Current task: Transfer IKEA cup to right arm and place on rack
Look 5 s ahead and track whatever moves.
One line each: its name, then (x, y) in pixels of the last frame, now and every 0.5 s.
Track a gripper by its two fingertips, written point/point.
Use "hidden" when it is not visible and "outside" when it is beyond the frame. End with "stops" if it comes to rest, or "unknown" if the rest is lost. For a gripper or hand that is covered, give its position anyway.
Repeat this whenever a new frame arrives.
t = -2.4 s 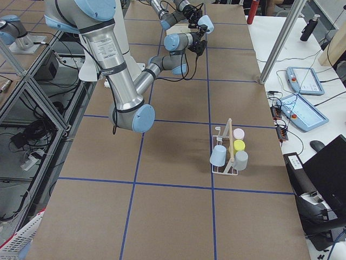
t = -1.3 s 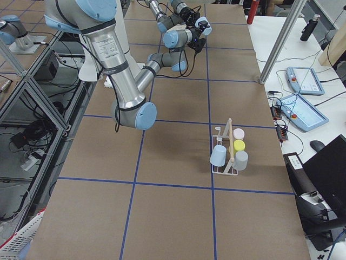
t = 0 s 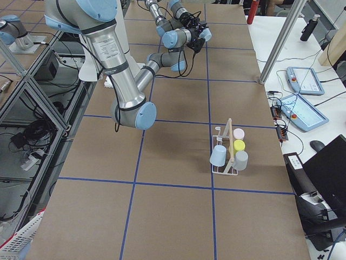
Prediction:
light blue cup: (204, 34) (206, 35) (208, 36) (212, 42) (223, 56) (224, 79) (224, 103) (223, 123) (222, 128) (222, 131) (222, 132)
robot's left gripper: (199, 36)/(200, 35) (199, 36)/(199, 35) (196, 38)/(201, 31) (195, 39)/(202, 27) (200, 38)/(205, 29) (207, 30)/(212, 27) (208, 24)/(212, 22) stops
robot's right gripper: (208, 27)/(201, 40) (207, 29)/(202, 39) (209, 28)/(204, 38) (215, 35)/(212, 46) (226, 52)/(225, 64) (235, 79)/(233, 89) (232, 104)/(230, 113) (227, 119)/(224, 129) (225, 125)/(223, 135) stops

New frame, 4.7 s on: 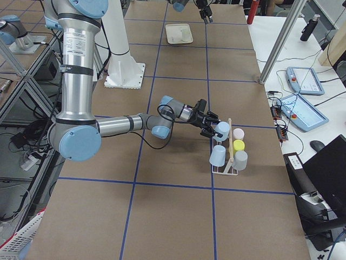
light blue cup: (222, 131) (222, 132) (222, 133) (222, 134) (222, 135) (222, 137) (221, 139) (220, 141) (219, 142) stops
robot's right gripper: (224, 126)/(222, 136) (224, 127)/(222, 137) (225, 127)/(223, 137) (225, 129)/(223, 139) (225, 131)/(223, 141) (225, 132)/(223, 142) (224, 135)/(222, 144) (225, 135)/(222, 146) (226, 134)/(223, 146) (231, 118)/(228, 132) (228, 98)/(228, 112)

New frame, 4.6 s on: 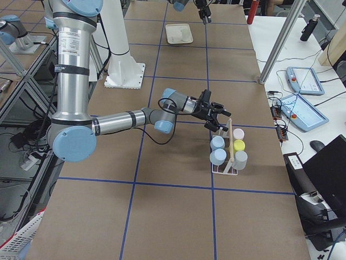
cream white cup: (185, 34) (185, 34) (185, 34) (185, 34) (185, 34) (185, 34) (189, 32) (199, 26) (209, 20) (209, 20) (206, 21)
robot's left gripper: (206, 24)/(210, 22) (205, 17)/(208, 17) (195, 18)/(196, 20) (187, 26)/(188, 29) (184, 28)/(184, 32) (184, 31)/(184, 32) (186, 23)/(186, 23) (196, 13)/(197, 13) (207, 17)/(207, 16) (208, 26)/(208, 26) (204, 26)/(204, 26)
robot's right gripper: (231, 115)/(228, 129) (228, 96)/(227, 110) (220, 80)/(219, 95) (216, 72)/(214, 88) (214, 72)/(213, 88) (214, 73)/(212, 88) (213, 73)/(212, 89) (212, 67)/(210, 83) (213, 57)/(209, 72) (211, 46)/(205, 61) (204, 33)/(199, 48)

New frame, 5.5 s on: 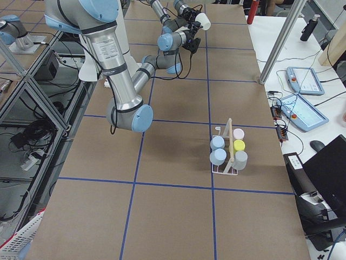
cream white cup: (203, 22) (203, 26) (203, 29) (203, 33) (204, 36) (203, 38) (202, 40) (201, 41) (200, 42) (202, 41) (207, 43)
robot's left gripper: (200, 26)/(200, 26) (199, 29)/(199, 29) (199, 33)/(199, 33) (200, 38)/(200, 38) (200, 40)/(200, 40) (199, 41)/(200, 41) (197, 43)/(197, 43) (195, 44)/(195, 44) (195, 44)/(195, 44) (194, 44)/(195, 44) (192, 48)/(198, 36)
robot's right gripper: (202, 27)/(197, 41) (203, 27)/(198, 41) (206, 31)/(200, 45) (205, 33)/(200, 46) (205, 33)/(200, 46) (205, 33)/(200, 46) (205, 34)/(200, 47) (206, 34)/(201, 47) (207, 34)/(202, 48) (207, 35)/(202, 47) (212, 37)/(208, 46)

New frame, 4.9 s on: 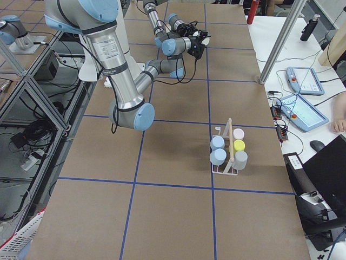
cream white cup: (203, 40) (217, 51) (231, 62) (238, 80) (233, 107) (227, 112) (221, 117) (218, 120) (219, 122) (221, 125) (220, 127)
robot's left gripper: (193, 47)/(198, 38) (192, 48)/(198, 35) (199, 46)/(204, 34) (209, 42)/(213, 35) (210, 37)/(213, 33) stops
robot's right gripper: (210, 36)/(206, 46) (220, 39)/(217, 49) (239, 51)/(237, 63) (248, 74)/(247, 86) (240, 101)/(238, 112) (229, 108)/(227, 118) (226, 110)/(225, 120) (226, 112)/(224, 122) (228, 114)/(226, 124) (229, 116)/(227, 126) (230, 119)/(228, 129)

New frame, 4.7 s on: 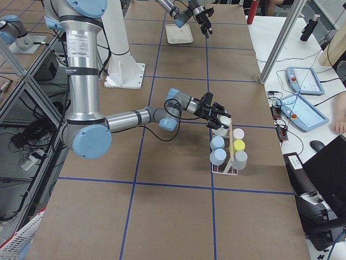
cream white cup: (222, 126) (219, 129) stops
robot's left gripper: (208, 38)/(211, 34) (208, 38)/(211, 34) (208, 37)/(212, 33) (212, 29)/(215, 26) (217, 13)/(217, 15) outside/(211, 6) outside/(203, 4) outside/(195, 3) outside stops
robot's right gripper: (230, 118)/(228, 127) (230, 119)/(228, 129) (229, 115)/(226, 128) (230, 113)/(229, 127) (231, 133)/(233, 147) (213, 145)/(217, 162) (198, 141)/(201, 159) (189, 139)/(189, 157) (188, 143)/(188, 161) (190, 148)/(189, 167) (187, 153)/(186, 172)

